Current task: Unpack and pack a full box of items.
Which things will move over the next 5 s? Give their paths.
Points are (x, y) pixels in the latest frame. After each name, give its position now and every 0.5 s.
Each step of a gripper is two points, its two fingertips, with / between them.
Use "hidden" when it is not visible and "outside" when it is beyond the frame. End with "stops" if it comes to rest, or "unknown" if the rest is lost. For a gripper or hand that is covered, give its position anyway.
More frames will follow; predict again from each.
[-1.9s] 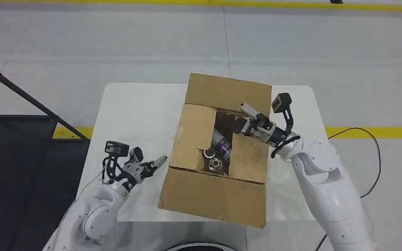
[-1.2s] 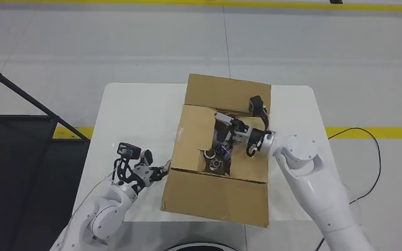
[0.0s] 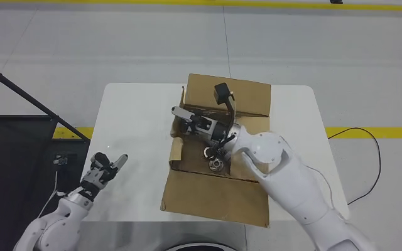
robot's left gripper: (101, 155)/(127, 156) (76, 160)/(99, 155) (73, 161)/(94, 156) (67, 152)/(84, 150) (79, 129)/(95, 140) (151, 124)/(172, 144) (186, 123)/(212, 141) (204, 131)/(228, 151) (221, 139)/(248, 147) (228, 144)/(255, 149) (235, 147)/(262, 150)
robot's right gripper: (173, 109)/(181, 122) (144, 115)/(161, 124) (136, 122)/(157, 130) (138, 120)/(156, 126) (198, 126)/(196, 127) (270, 161)/(250, 148) (291, 165)/(266, 155) (296, 167)/(269, 153) (323, 171)/(289, 153) stops

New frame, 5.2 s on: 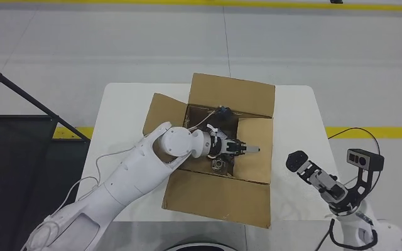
cardboard box: (221, 147) (221, 147) (221, 147) (216, 147) stops
white ring: (212, 152) (212, 152) (212, 152) hidden (203, 151) (203, 151) hidden hidden hidden (203, 151) (203, 151)
metal flange: (218, 164) (218, 164) (218, 164) (215, 164) (210, 164) stops
robot's left gripper: (234, 148)/(260, 150) (232, 150)/(259, 151) (237, 149)/(261, 150) (240, 144)/(263, 148) (245, 136)/(269, 145) (260, 133)/(289, 145) (272, 139)/(305, 152) (276, 145)/(311, 158) (277, 130)/(314, 145) (216, 110)/(247, 126) (135, 115)/(148, 121)
robot's right gripper: (321, 174)/(289, 154) (312, 156)/(297, 147) (293, 144)/(282, 146) (281, 143)/(266, 146) (291, 139)/(273, 140) (338, 163)/(308, 151) (349, 173)/(318, 156) (352, 174)/(321, 157) (354, 173)/(322, 154) (292, 174)/(287, 140) (238, 150)/(261, 124)

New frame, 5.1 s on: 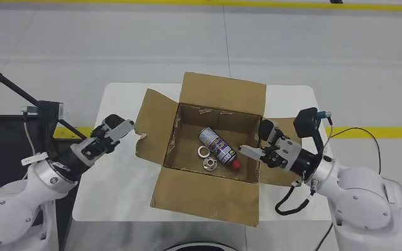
cardboard box: (214, 146) (214, 146) (214, 146) (213, 146) (212, 146) (211, 146) (206, 144) (199, 142) stops
spray can with red cap: (219, 147) (219, 147) (219, 147) (219, 147) (218, 147) (217, 147) (212, 145) (205, 143) stops
white ring: (203, 151) (203, 151) (203, 151) (203, 151) (202, 152) (201, 152) (196, 151) (190, 150) stops
metal flange: (210, 164) (210, 164) (210, 164) (209, 164) (208, 164) (207, 164) (203, 163) (197, 162) stops
robot's left gripper: (122, 120)/(132, 124) (106, 127)/(102, 118) (114, 125)/(115, 112) (125, 116)/(135, 97) (142, 112)/(150, 101) (142, 109)/(143, 109) (130, 111)/(130, 111) (123, 113)/(123, 113) (111, 123)/(114, 102) (99, 124)/(93, 102) (97, 126)/(88, 105)
robot's right gripper: (239, 150)/(261, 124) (220, 150)/(250, 126) (218, 147)/(249, 125) (220, 148)/(251, 128) (221, 151)/(251, 131) (212, 151)/(243, 131) (208, 151)/(240, 130) (191, 148)/(222, 125) (190, 151)/(217, 129) (192, 152)/(218, 131) (195, 154)/(215, 138)

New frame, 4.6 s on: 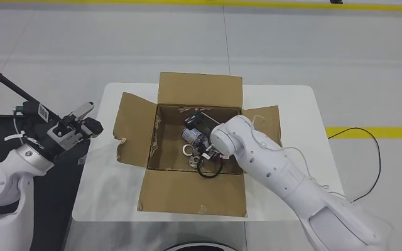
spray can with red cap: (204, 144) (205, 144) (197, 142) (221, 116) (249, 105) (281, 116) (300, 128) (299, 135) (299, 138) stops
robot's right gripper: (192, 153)/(218, 133) (196, 152)/(212, 140) (191, 152)/(207, 137) (198, 135)/(217, 119) (250, 99)/(274, 94) (289, 108)/(311, 111) (288, 132)/(308, 135) (287, 137)/(306, 140) (286, 141)/(305, 144) (282, 141)/(312, 147) (286, 137)/(320, 143)

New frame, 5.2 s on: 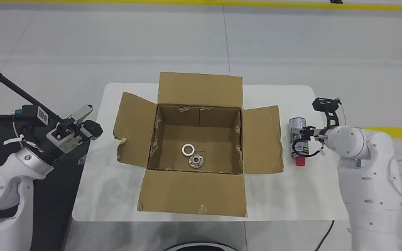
white ring: (188, 150) (188, 150) (188, 150) (188, 150) (188, 150) (188, 150) (188, 148) (190, 144) (228, 140) (290, 134) (319, 147)
robot's right gripper: (290, 129)/(326, 134) (248, 111)/(290, 96) (179, 144)/(209, 115) (182, 147)/(202, 130) (183, 150)/(196, 139) (187, 150)/(195, 143) (186, 143)/(187, 143) (183, 143)/(184, 143) (231, 127)/(232, 127) (308, 120)/(308, 120) (324, 147)/(324, 148)

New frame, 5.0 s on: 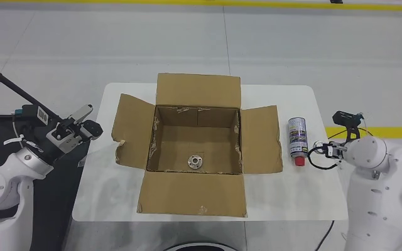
white ring: (319, 147) (318, 157) (317, 162) (315, 164) (315, 164) (315, 164) hidden hidden (315, 164) stops
robot's right gripper: (324, 147)/(324, 148) (323, 159)/(324, 159) (318, 163)/(322, 164) (313, 160)/(328, 165) (292, 132)/(320, 133) (238, 127)/(278, 112) (200, 131)/(238, 110) (190, 136)/(228, 115) (177, 146)/(211, 129) (181, 156)/(205, 146) (183, 161)/(203, 153)

